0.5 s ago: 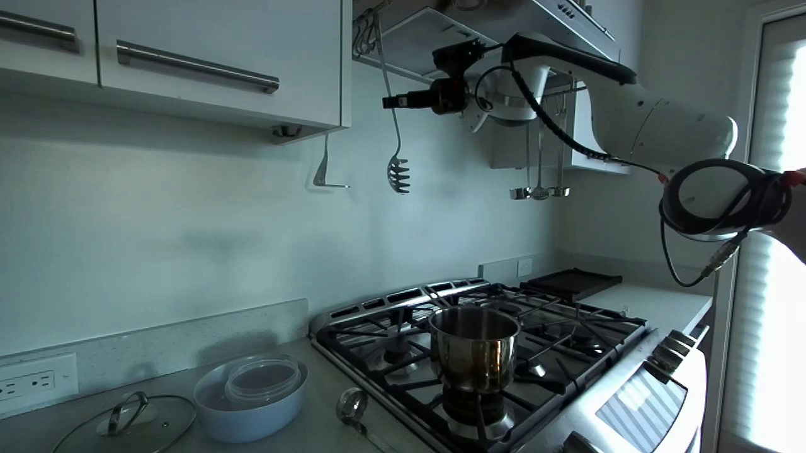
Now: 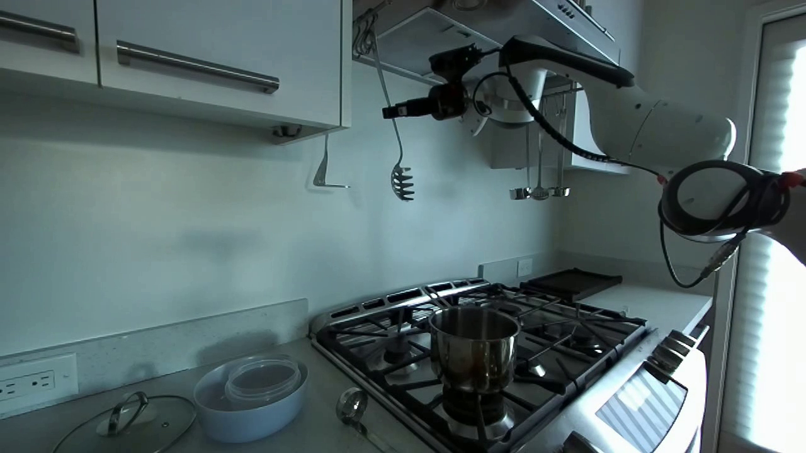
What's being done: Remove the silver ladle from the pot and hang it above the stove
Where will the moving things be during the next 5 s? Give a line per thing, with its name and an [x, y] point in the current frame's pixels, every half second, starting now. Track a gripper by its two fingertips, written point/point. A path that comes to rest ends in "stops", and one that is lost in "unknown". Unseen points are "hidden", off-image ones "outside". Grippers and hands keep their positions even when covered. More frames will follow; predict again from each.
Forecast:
silver pasta ladle: [394, 123] [387, 129] [379, 134] [373, 138] [373, 139] [380, 138] [364, 139] [383, 136] [365, 136] [369, 136] [394, 135]
gripper: [386, 115]/[384, 115] [386, 120]/[384, 120] [391, 123]/[382, 122] [411, 120]/[392, 120] [430, 135]/[410, 128] [438, 154]/[415, 134] [432, 151]/[414, 126] [453, 167]/[432, 139] [464, 172]/[447, 141] [469, 171]/[456, 139] [469, 169]/[457, 136]

